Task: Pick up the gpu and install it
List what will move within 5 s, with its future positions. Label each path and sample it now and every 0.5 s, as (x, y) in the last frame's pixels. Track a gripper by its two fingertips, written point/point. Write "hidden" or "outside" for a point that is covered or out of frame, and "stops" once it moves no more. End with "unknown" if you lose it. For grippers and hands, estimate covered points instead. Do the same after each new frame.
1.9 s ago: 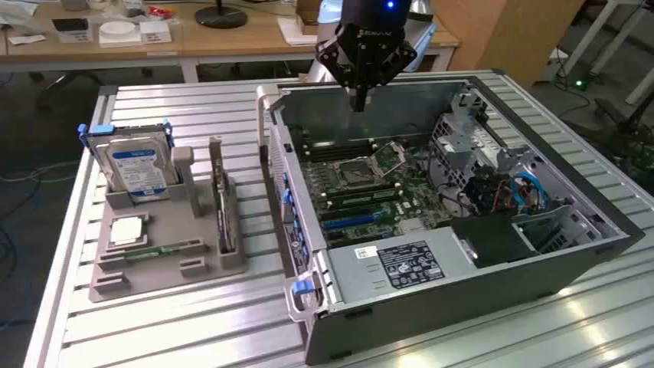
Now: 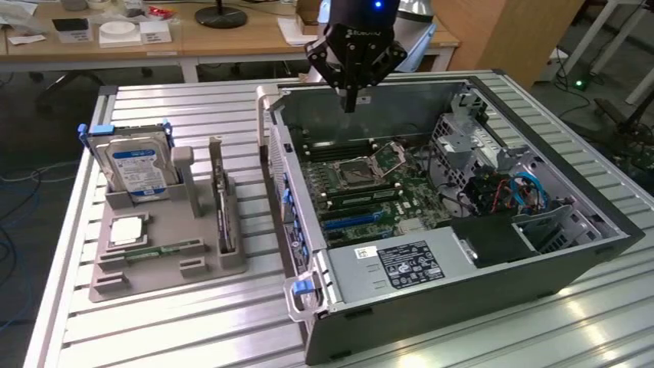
gripper: (346, 109)/(346, 109) (343, 110)/(343, 110) (339, 110)/(339, 110) (336, 110)/(336, 110) (333, 111)/(332, 111) (330, 111)/(330, 111) (327, 111)/(327, 111) (324, 111)/(324, 111) (320, 112)/(320, 112) (317, 112)/(317, 112) (314, 112)/(314, 112)

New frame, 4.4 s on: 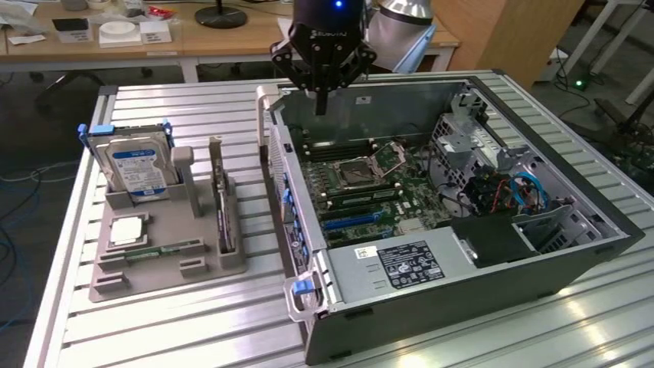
gripper: (318, 112)/(318, 112) (314, 112)/(314, 112) (311, 113)/(311, 113) (308, 113)/(308, 113) (305, 113)/(304, 113) (301, 114)/(301, 114) (299, 114)/(298, 114) (295, 114)/(295, 114) (292, 115)/(292, 115) (289, 115)/(289, 115) (286, 115)/(285, 115)

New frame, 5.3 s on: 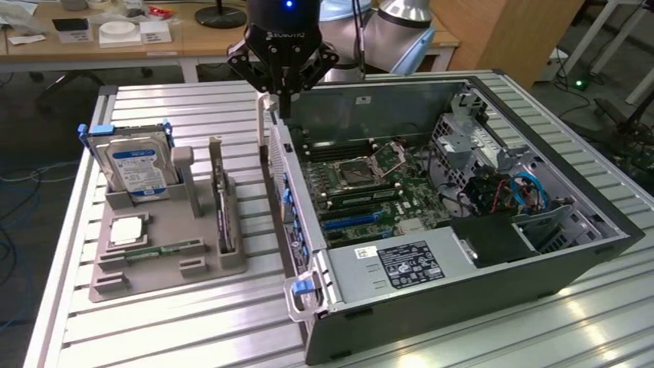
gripper: (283, 115)/(283, 115) (279, 116)/(279, 116) (276, 116)/(276, 116) (272, 117)/(272, 117) (268, 117)/(268, 117) (265, 117)/(265, 117) (261, 118)/(261, 118) (257, 118)/(257, 118) (253, 118)/(253, 118) (249, 119)/(249, 119) (245, 119)/(245, 119)

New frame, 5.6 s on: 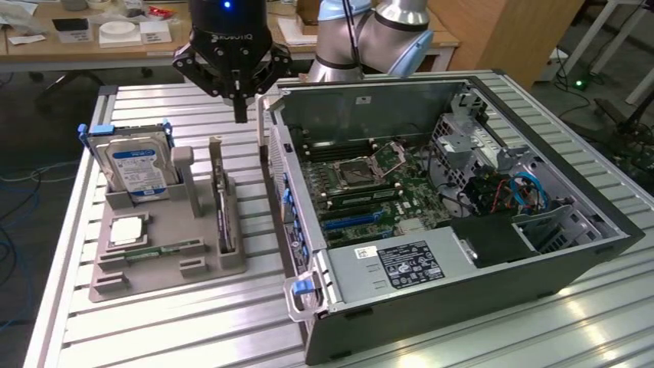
gripper: (241, 120)/(241, 120) (237, 120)/(237, 120) (234, 120)/(234, 120) (231, 121)/(230, 121) (227, 121)/(227, 121) (224, 122)/(224, 122) (220, 122)/(220, 122) (216, 122)/(216, 122) (213, 123)/(213, 123) (209, 123)/(208, 123) (204, 124)/(203, 124)

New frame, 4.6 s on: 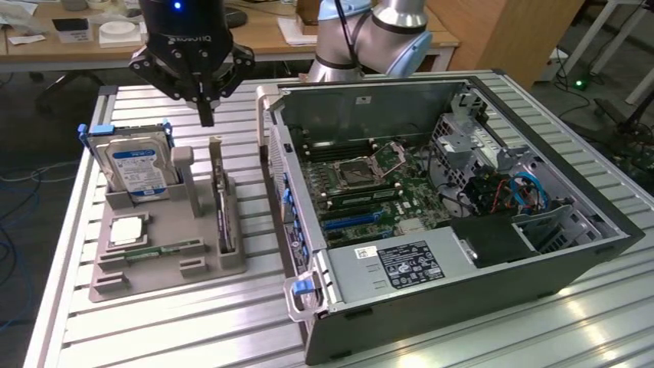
gripper: (208, 123)/(207, 123) (203, 124)/(202, 124) (197, 125)/(196, 125) (193, 125)/(193, 125) (193, 125)/(193, 125) (193, 125)/(193, 125) (195, 125)/(190, 125) (203, 124)/(182, 125) (210, 123)/(174, 125) (210, 123)/(174, 127) (211, 129)/(175, 132)

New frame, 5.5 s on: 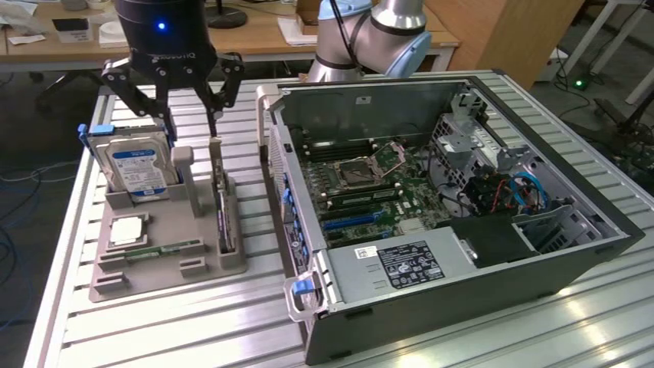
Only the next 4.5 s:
gripper: (212, 134)/(176, 138) (212, 136)/(176, 140) (215, 137)/(174, 141) (216, 141)/(174, 146) (217, 145)/(176, 150) (217, 149)/(177, 154) (218, 153)/(178, 158) (219, 158)/(179, 163) (219, 162)/(180, 167) (220, 166)/(181, 171)

